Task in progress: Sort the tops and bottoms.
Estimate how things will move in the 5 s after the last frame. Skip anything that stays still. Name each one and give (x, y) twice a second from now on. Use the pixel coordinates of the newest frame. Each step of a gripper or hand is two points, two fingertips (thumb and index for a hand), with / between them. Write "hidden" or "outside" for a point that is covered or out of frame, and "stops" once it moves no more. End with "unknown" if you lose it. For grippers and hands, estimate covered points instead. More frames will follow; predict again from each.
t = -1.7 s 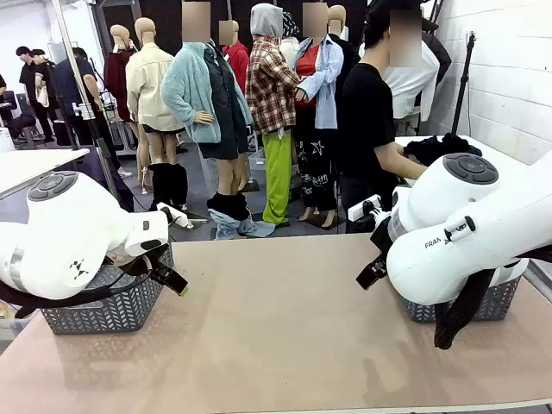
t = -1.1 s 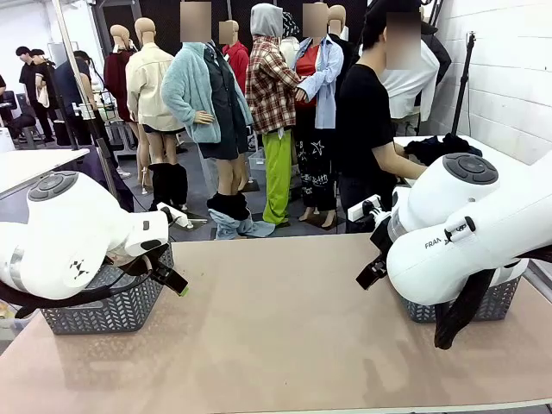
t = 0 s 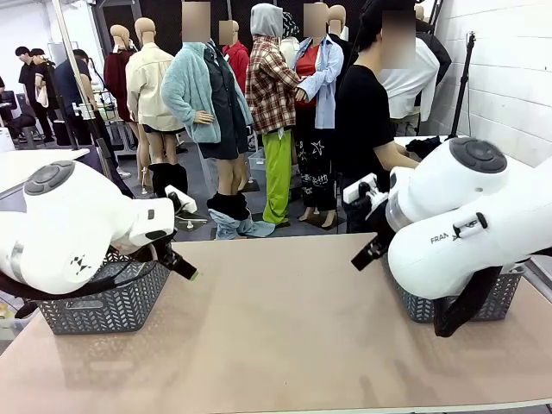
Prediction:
green shorts: hidden hidden (445, 168) (438, 168) (426, 168) (406, 170) (373, 173) (339, 175) (324, 186) (309, 200) (292, 221)
navy garment: (443, 153) (443, 153) (443, 153) (436, 153) (426, 154) (409, 155) (374, 159) (332, 162) (319, 172) (302, 185) (284, 205)
black garment: (440, 145) (440, 145) (440, 145) (433, 145) (423, 145) (405, 145) (372, 148) (331, 150) (318, 158) (303, 169) (283, 188)
white plastic basket: (443, 166) (443, 166) (443, 166) (435, 166) (423, 166) (404, 168) (371, 171) (333, 174) (319, 184) (304, 197) (286, 219)
hand on the left: (459, 167)/(469, 174) (460, 167)/(470, 174) (461, 167)/(470, 174) (446, 168)/(455, 176) (426, 168)/(434, 177) (395, 167)/(402, 178) (350, 168)/(357, 180) (300, 167)/(304, 176) (281, 173)/(282, 183) (259, 184)/(260, 195) (237, 207)/(240, 221)
hand on the right: (413, 149)/(423, 155) (414, 149)/(423, 155) (414, 149)/(423, 155) (409, 149)/(418, 155) (402, 147)/(410, 154) (390, 141)/(398, 150) (370, 140)/(377, 152) (357, 149)/(361, 162) (354, 168)/(353, 185) (348, 185)/(344, 204) (336, 201)/(335, 220)
robot's left gripper: (194, 279)/(169, 261) (162, 211)/(132, 192) (49, 183)/(4, 178) (19, 231)/outside (22, 234)/outside stops
robot's right gripper: (385, 249)/(357, 270) (432, 176)/(396, 195) outside/(524, 166) outside outside stops

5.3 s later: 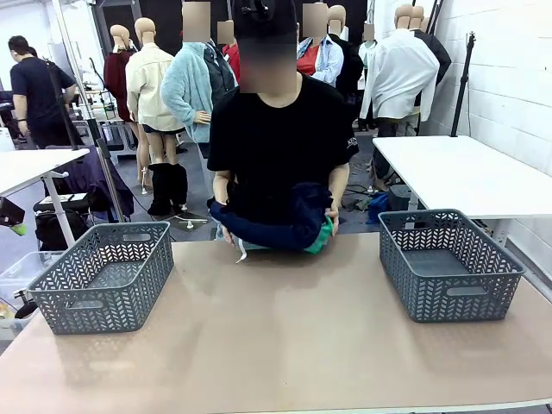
green shorts: (283, 237) (280, 238) (280, 241) (285, 250) (289, 257) stops
navy garment: (274, 221) (280, 256) (283, 278) stops
black garment: (272, 203) (280, 269) (285, 309) stops
white plastic basket: (276, 235) (276, 235) (277, 234) (279, 231) (280, 223) (275, 195) (270, 182) (267, 190) (264, 193) (296, 193) (356, 166)
hand on the left: (226, 224)/(231, 241) (220, 237)/(219, 254) (220, 238)/(213, 254) (228, 219)/(216, 236) (233, 201)/(220, 218) (225, 185)/(223, 198) (218, 174)/(221, 186) (212, 170)/(212, 186) (210, 174)/(211, 191) (241, 180)/(251, 197) (334, 158)/(353, 170)
hand on the right: (327, 212)/(332, 233) (336, 233)/(343, 251) (338, 238)/(348, 255) (331, 219)/(345, 236) (326, 199)/(342, 216) (329, 174)/(334, 194) (325, 161)/(326, 182) (312, 168)/(320, 184) (309, 170)/(317, 185) (321, 166)/(336, 176) (362, 145)/(379, 154)

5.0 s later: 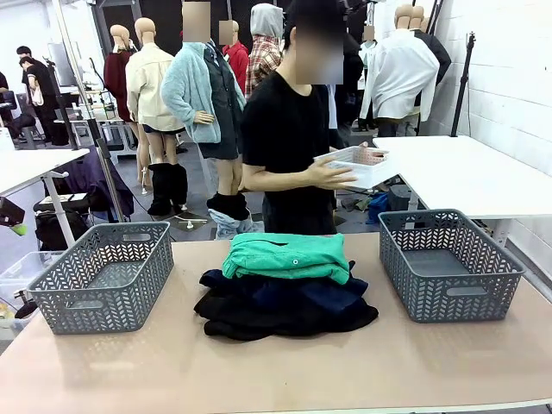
white plastic basket: (356, 166) (398, 155) (424, 162) (450, 168) (454, 171) stops
hand on the left: (334, 158)/(353, 170) (397, 147)/(415, 154) (432, 155)/(448, 162) (467, 164)/(481, 169) (470, 169)/(478, 176) (432, 182)/(436, 189) (338, 217)/(336, 224) (286, 226)/(281, 234) (267, 231)/(264, 238) (257, 234)/(254, 241) (249, 236)/(246, 244)
hand on the right: (362, 145)/(379, 154) (375, 137)/(391, 143) (403, 141)/(417, 147) (431, 146)/(443, 151) (436, 151)/(448, 156) (437, 142)/(442, 147) (412, 165)/(416, 172) (372, 209)/(375, 220) (347, 228)/(352, 237) (338, 233)/(344, 241) (338, 233)/(343, 241)

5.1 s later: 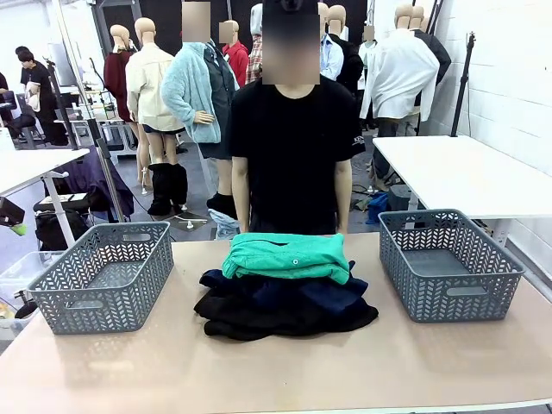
robot's left gripper: (22, 233)/outside (50, 221)/(9, 220) (152, 226)/(130, 206) (161, 233)/(141, 211) (203, 232)/(187, 210) (245, 257)/(237, 235) (247, 262)/(241, 240) (246, 271)/(241, 246) (245, 275)/(241, 253) (248, 270)/(245, 260) (249, 247)/(249, 247)

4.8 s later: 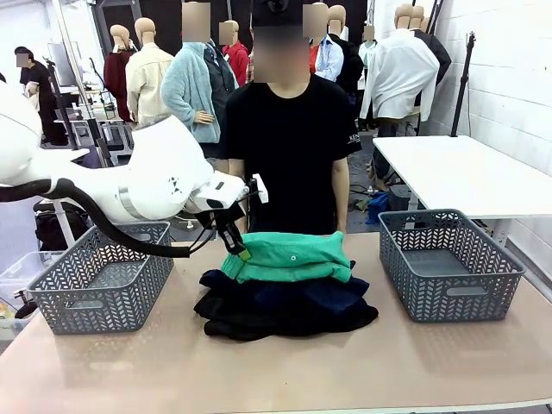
green shorts: (287, 257) (285, 242) (277, 220) (271, 175) (280, 114) (272, 118) stops
hand on the left: (248, 235)/(244, 244) (248, 235)/(245, 244) (248, 236)/(245, 244) (248, 237)/(244, 245) (248, 238)/(243, 246) (247, 238)/(243, 246) (246, 238)/(242, 246) (244, 239)/(239, 246) (240, 239)/(235, 247) (235, 239)/(231, 247) (230, 240)/(226, 248)
hand on the right: (336, 233)/(341, 241) (336, 233)/(341, 241) (336, 233)/(341, 241) (336, 233)/(341, 241) (336, 233)/(341, 241) (336, 232)/(341, 241) (361, 198)/(372, 206) (409, 189)/(424, 201) (415, 189)/(431, 203) (409, 189)/(426, 204) (404, 190)/(422, 204)
robot's left gripper: (248, 260)/(248, 258) (246, 221)/(246, 220) (234, 162)/(234, 161) (236, 73)/(236, 72) outside outside stops

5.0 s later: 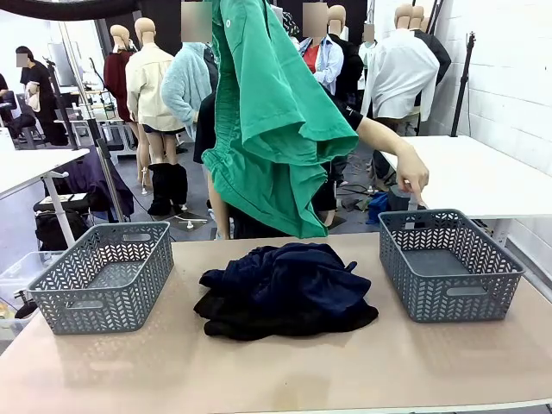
green shorts: (273, 120) (274, 120) (376, 119) (418, 137) (444, 142) (445, 160) (447, 184) (450, 206) (454, 227) (455, 241) (455, 249)
hand on the left: (230, 240)/(226, 248) (241, 239)/(237, 247) (246, 238)/(241, 247) stops
hand on the right: (404, 190)/(422, 204) (411, 191)/(428, 207) (417, 187)/(430, 202) stops
robot's left gripper: outside outside outside (431, 31)/(431, 31) (431, 23)/(430, 23) (431, 29)/(431, 28) (448, 101)/(448, 100) (452, 168)/(452, 167) (451, 178)/(451, 177) (433, 180)/(433, 180) (424, 222)/(423, 222)

